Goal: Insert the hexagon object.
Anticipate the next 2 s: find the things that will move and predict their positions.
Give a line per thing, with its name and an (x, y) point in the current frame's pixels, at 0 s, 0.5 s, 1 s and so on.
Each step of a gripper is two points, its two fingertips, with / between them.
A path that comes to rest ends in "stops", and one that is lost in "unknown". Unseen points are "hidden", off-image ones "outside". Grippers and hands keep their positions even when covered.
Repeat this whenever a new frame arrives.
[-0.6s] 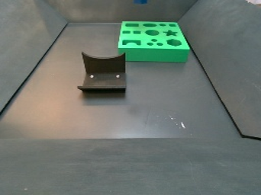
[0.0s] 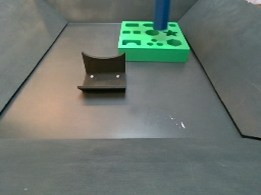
blue hexagonal peg: (162, 13) (179, 19) (180, 22) (178, 22) (178, 26)
robot gripper: outside (176, 4)/(195, 4) (174, 7)/(192, 7) (172, 8)/(190, 8) (170, 21)/(188, 21)

